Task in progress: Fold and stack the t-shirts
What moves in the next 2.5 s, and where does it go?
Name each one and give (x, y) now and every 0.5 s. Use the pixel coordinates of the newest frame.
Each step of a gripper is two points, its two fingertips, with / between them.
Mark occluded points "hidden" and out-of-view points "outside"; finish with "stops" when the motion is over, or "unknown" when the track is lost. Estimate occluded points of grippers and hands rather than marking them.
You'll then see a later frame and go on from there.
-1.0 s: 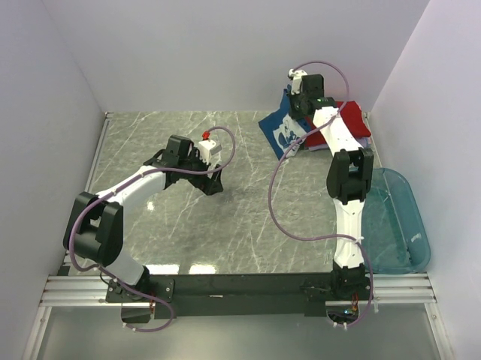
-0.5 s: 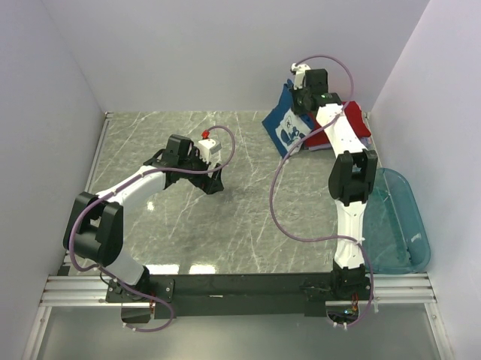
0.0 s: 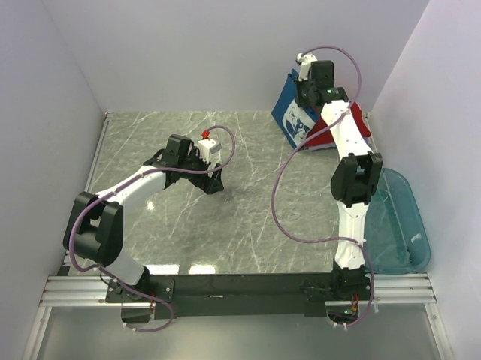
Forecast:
blue t-shirt with white cartoon print: (295, 115) (307, 104) (315, 105) (323, 110) (332, 118) (334, 121)
robot's left gripper: (208, 176)/(223, 188) (208, 176)/(223, 188) (209, 174)/(224, 186) (211, 171)/(226, 182) (211, 166)/(226, 177) (198, 157)/(216, 163)
robot's right gripper: (297, 99)/(297, 99) (311, 89)/(311, 89) (320, 90)/(320, 90) (331, 95)/(331, 95) (336, 100)/(354, 98) (340, 95)/(361, 93)

